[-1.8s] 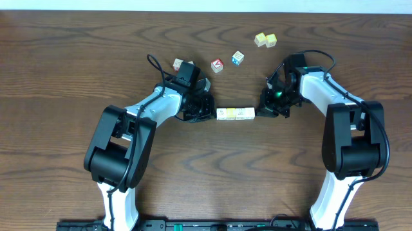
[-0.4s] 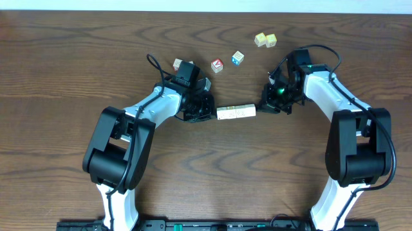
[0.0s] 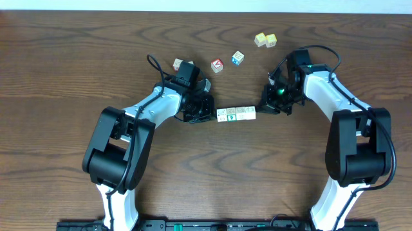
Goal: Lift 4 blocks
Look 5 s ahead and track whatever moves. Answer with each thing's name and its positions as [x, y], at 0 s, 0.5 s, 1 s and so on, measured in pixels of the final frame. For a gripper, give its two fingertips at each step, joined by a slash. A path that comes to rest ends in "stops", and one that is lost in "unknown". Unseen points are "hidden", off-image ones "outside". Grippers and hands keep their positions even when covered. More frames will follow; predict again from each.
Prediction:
white block with letter A: [222, 115] [222, 114] [222, 114] [222, 114] [223, 111] [222, 109] [222, 107] [222, 105] stops
block with yellow face and green 4: [232, 114] [232, 114] [232, 114] [232, 113] [232, 111] [232, 110] [233, 107] [232, 105] stops
white picture block: [241, 114] [242, 113] [242, 113] [241, 113] [242, 112] [242, 110] [242, 107] [243, 104] stops
white wooden block: [251, 113] [251, 113] [252, 113] [251, 113] [251, 112] [252, 110] [253, 107] [253, 104] stops
robot's left gripper: [216, 117]/[217, 117] [217, 113]/[217, 113] [217, 113]/[217, 113] [215, 113]/[216, 113] [217, 109]/[218, 109] [216, 109]/[217, 109] [216, 107]/[217, 107] [216, 103]/[217, 103] stops
robot's right gripper: [256, 109]/[256, 109] [256, 110]/[256, 110] [256, 109]/[256, 109] [255, 109]/[255, 109] [255, 109]/[255, 109] [256, 106]/[256, 106] [257, 101]/[257, 101] stops

